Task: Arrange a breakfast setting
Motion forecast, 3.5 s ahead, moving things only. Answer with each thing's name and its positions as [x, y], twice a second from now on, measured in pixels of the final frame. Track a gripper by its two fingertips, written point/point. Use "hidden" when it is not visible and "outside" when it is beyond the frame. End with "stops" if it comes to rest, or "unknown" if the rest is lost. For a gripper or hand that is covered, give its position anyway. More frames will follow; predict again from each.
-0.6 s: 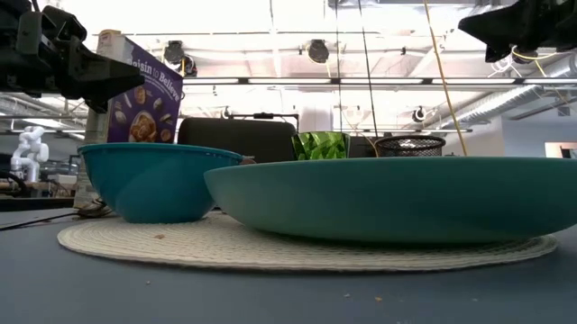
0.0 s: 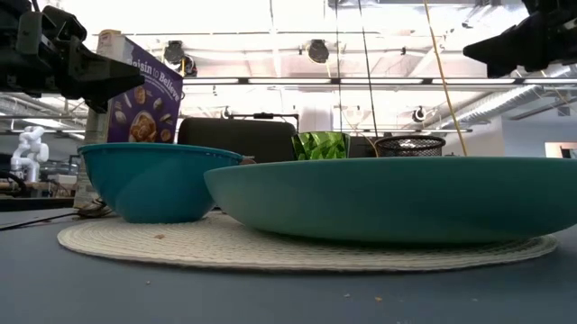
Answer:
robot's right gripper: [466, 46]/[466, 46] [466, 46]/[466, 46] [467, 41]/[467, 41] [449, 87]/[449, 87] stops

